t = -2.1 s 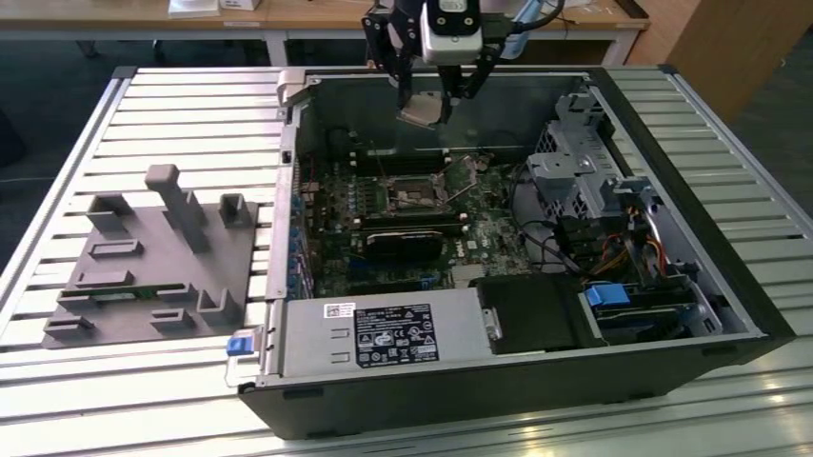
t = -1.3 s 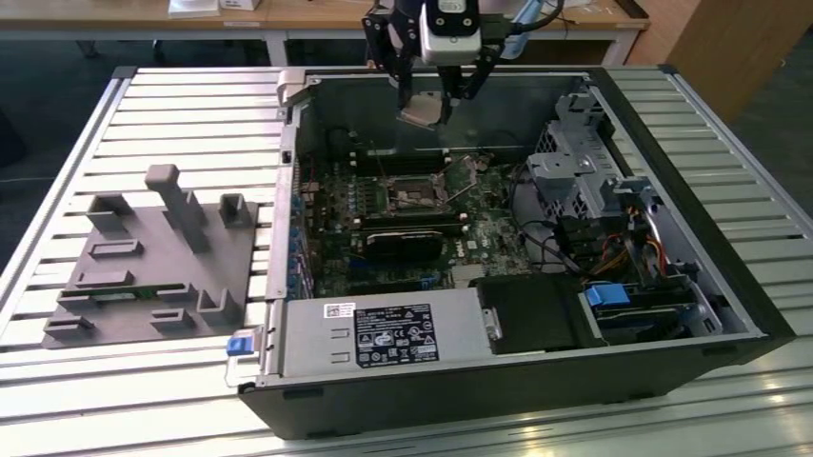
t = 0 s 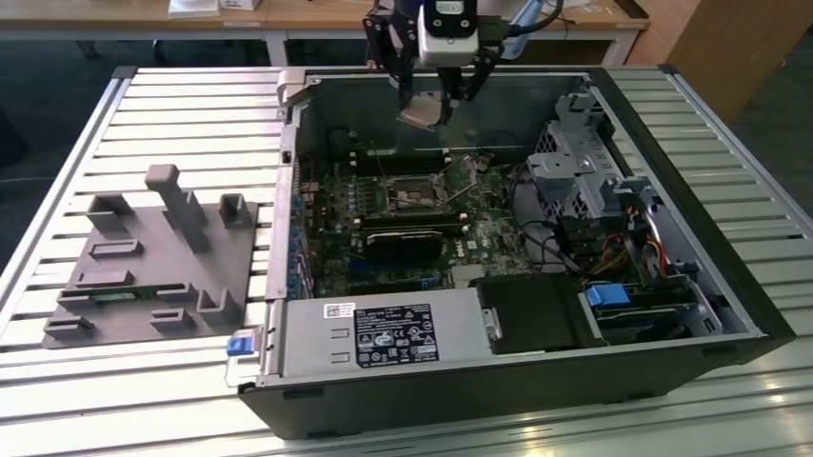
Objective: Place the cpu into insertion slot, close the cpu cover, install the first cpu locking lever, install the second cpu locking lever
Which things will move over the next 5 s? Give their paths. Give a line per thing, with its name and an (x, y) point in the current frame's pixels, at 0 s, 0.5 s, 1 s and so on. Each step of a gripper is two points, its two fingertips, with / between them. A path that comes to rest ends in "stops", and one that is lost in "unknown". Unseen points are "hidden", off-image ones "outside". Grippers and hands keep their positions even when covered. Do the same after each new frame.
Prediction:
silver CPU chip: (423, 112) (423, 112) (423, 114) (423, 116) (423, 118) (423, 120) (423, 122) (423, 124) (423, 126) (423, 129) (423, 134)
gripper: (446, 152)/(410, 141) (446, 153)/(411, 141) (446, 155)/(412, 141) (446, 158)/(414, 142) (446, 160)/(416, 143) (446, 163)/(416, 144) (445, 165)/(417, 146) (445, 167)/(418, 147) (445, 170)/(419, 149) (444, 173)/(421, 151) (443, 177)/(423, 154)

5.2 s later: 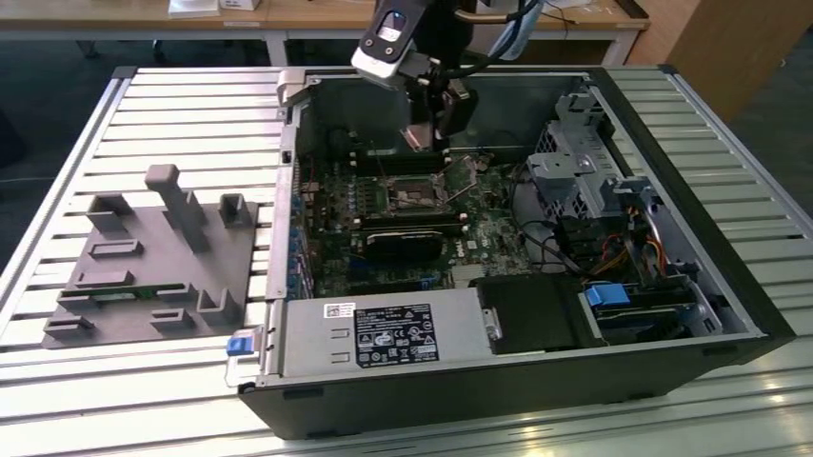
silver CPU chip: (423, 136) (423, 139) (422, 143) (422, 146) (421, 149) (419, 152) (417, 154) (416, 157) (416, 161) stops
gripper: (443, 179)/(424, 155) (442, 183)/(425, 159) (441, 187)/(427, 162) (440, 190)/(428, 165) (439, 193)/(428, 167) (437, 196)/(428, 170) (435, 196)/(426, 171) (433, 198)/(425, 173) (433, 202)/(424, 177) stops

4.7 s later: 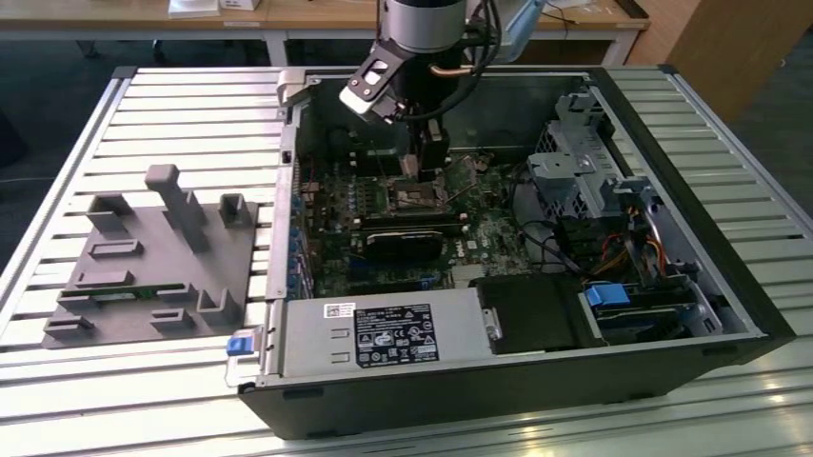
silver CPU chip: (415, 165) (414, 166) (414, 168) (414, 170) (414, 172) (414, 175) (414, 177) (414, 180) stops

